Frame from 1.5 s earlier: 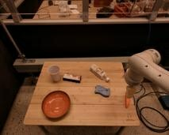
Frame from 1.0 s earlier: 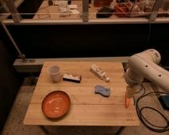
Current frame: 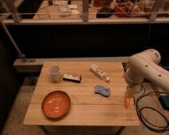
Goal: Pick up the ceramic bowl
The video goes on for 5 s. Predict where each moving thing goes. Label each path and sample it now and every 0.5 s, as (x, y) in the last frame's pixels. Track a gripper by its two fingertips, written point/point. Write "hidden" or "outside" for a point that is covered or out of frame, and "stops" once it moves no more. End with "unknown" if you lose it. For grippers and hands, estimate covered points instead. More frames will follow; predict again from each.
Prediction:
robot's right gripper: (129, 99)/(124, 80) (123, 100)/(117, 81) (119, 102)/(113, 83) (114, 105)/(107, 85) (109, 106)/(100, 87) (104, 106)/(94, 87) (100, 107)/(90, 88) (97, 107)/(86, 89) (95, 107)/(83, 90) (93, 107)/(80, 91) (90, 106)/(76, 91)

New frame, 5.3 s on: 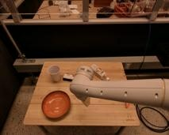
robot's right gripper: (88, 106)/(74, 91) (85, 106)/(71, 92) (82, 106)/(67, 93) (79, 106)/(64, 95) (77, 107)/(62, 97) (76, 108)/(61, 99) (75, 109)/(59, 100) (73, 110)/(58, 101) (73, 110)/(57, 102) (72, 111)/(57, 104) (69, 111)/(60, 106)

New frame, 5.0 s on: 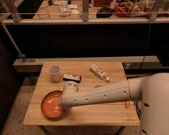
orange ceramic bowl: (55, 104) (53, 104) (52, 103) (53, 103) (54, 104) (57, 106) (58, 108) stops
robot's right gripper: (69, 111)/(60, 106) (66, 109)/(63, 107) (65, 107)/(64, 107) (66, 106)/(64, 105) (66, 105)/(65, 104) (66, 103)/(64, 103) (67, 103)/(63, 101) (72, 106)/(58, 101) (75, 107)/(57, 101) (75, 108)/(58, 102) (75, 110)/(58, 104)

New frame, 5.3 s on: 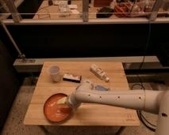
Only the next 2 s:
orange ceramic bowl: (58, 108) (58, 108) (58, 108) (56, 107) (54, 106)
robot's right gripper: (75, 112)/(58, 106) (74, 113)/(58, 107) (73, 113)/(60, 108) (70, 113)/(62, 110) (66, 110)/(65, 110)

